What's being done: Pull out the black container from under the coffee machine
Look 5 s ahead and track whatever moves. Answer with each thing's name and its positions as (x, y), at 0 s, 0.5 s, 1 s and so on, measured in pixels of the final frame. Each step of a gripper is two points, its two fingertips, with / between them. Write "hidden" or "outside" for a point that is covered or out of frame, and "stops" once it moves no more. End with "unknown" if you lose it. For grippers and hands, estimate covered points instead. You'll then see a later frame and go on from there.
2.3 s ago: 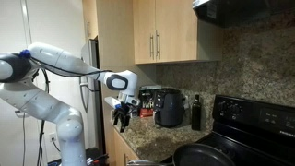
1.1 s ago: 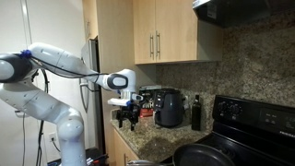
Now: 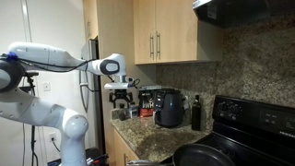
gripper: (128, 107)/(116, 108) (127, 111)/(114, 111) (127, 110)/(115, 110) (129, 107)/(117, 107) (129, 106)/(118, 106) (131, 103)/(120, 103) (130, 104)/(120, 102) (135, 94)/(126, 93) (135, 92)/(126, 91) (138, 108)/(129, 104) (138, 107)/(129, 104)

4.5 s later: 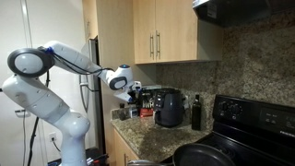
gripper: (138, 108)/(129, 104) (138, 108)/(129, 105) (145, 111)/(138, 109) (147, 112)/(140, 109) (152, 111)/(145, 109) (150, 114)/(143, 112) (151, 113)/(144, 110) (151, 111)/(144, 108) (156, 117)/(150, 114) (159, 117)/(156, 116) (155, 117)/(153, 117)

